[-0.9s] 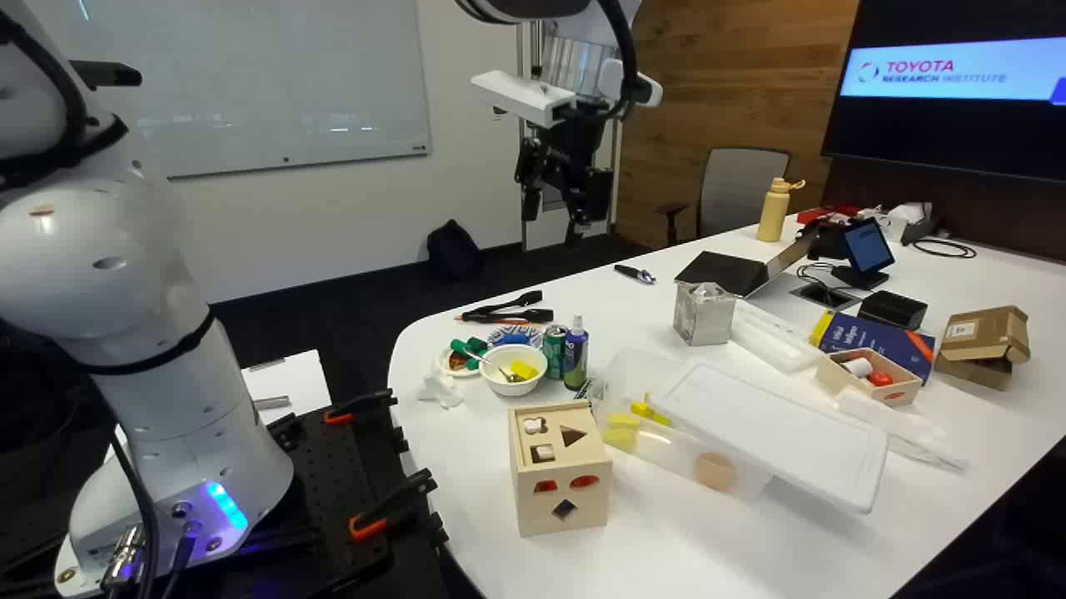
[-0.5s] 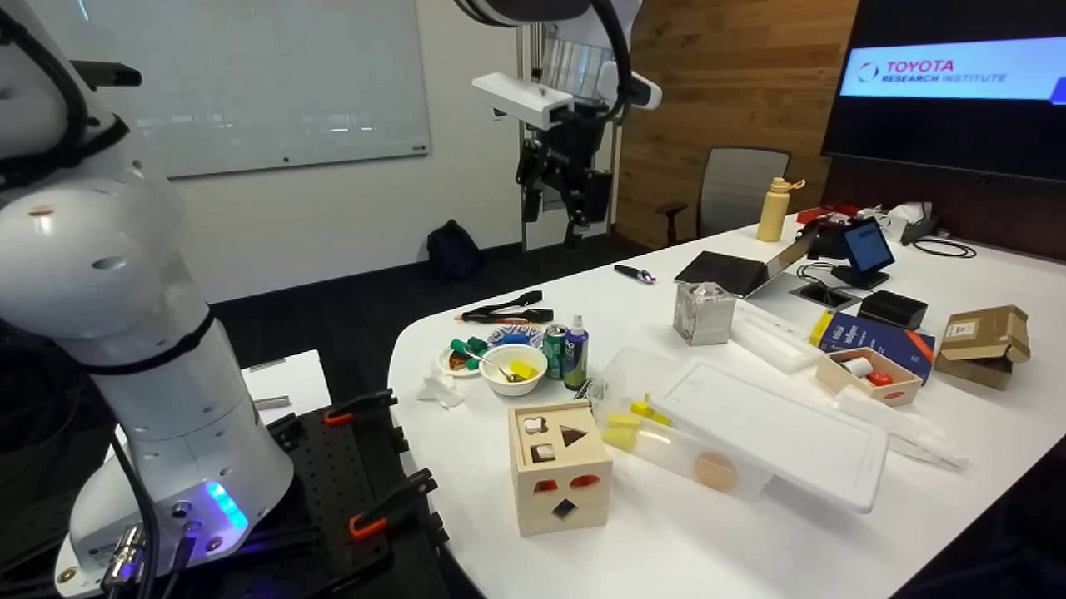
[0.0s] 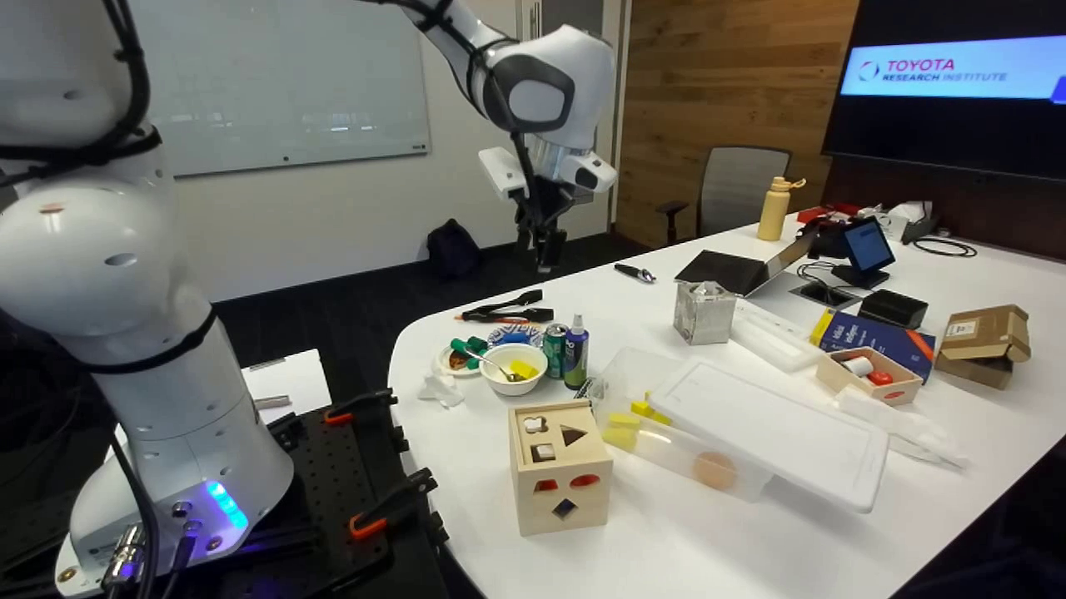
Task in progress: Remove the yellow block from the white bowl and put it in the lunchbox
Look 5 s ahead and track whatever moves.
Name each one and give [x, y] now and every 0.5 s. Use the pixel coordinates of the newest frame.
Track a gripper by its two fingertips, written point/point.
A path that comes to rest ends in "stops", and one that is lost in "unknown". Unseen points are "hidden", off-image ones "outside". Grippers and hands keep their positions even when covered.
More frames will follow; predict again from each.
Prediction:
yellow block: [523, 371] [523, 371] [523, 371] [523, 371] [523, 371] [523, 371] [522, 372] [519, 374] [525, 360] [556, 347] [601, 349]
gripper: [539, 281]/[522, 254] [497, 317]/[499, 292] [498, 355]/[511, 330] [502, 370]/[516, 346] [507, 377]/[521, 352] [510, 381]/[524, 356] [518, 384]/[528, 367] [522, 384]/[527, 375] [526, 369]/[531, 361] [550, 351]/[554, 343] [605, 356]/[608, 347]

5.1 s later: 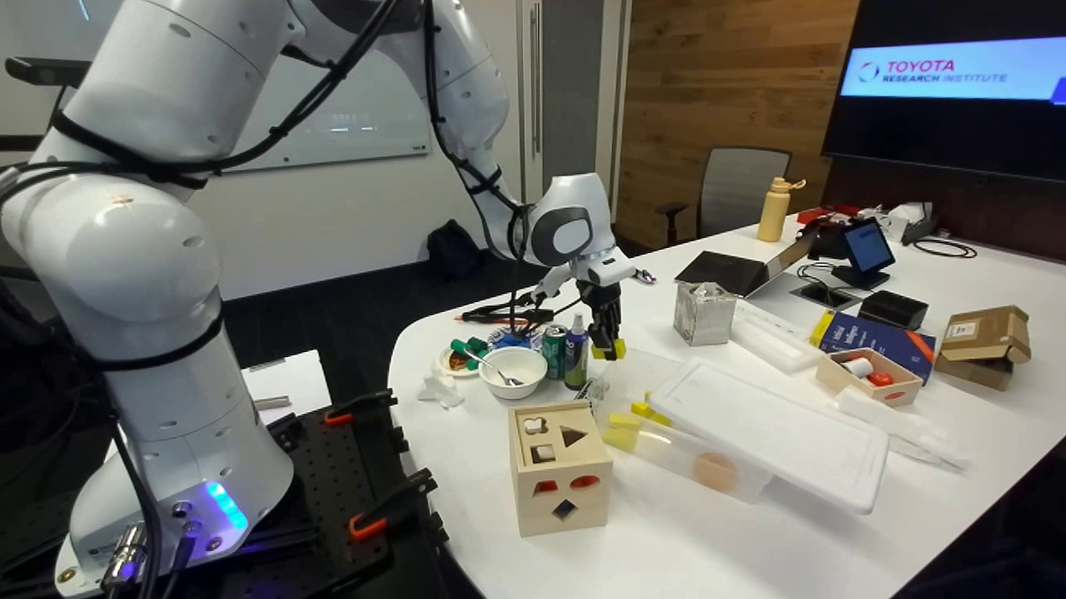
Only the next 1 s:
yellow block: [608, 349] [628, 392] [632, 406]
gripper: [612, 358]/[615, 349] [637, 371]/[640, 358] [633, 373]/[637, 345]

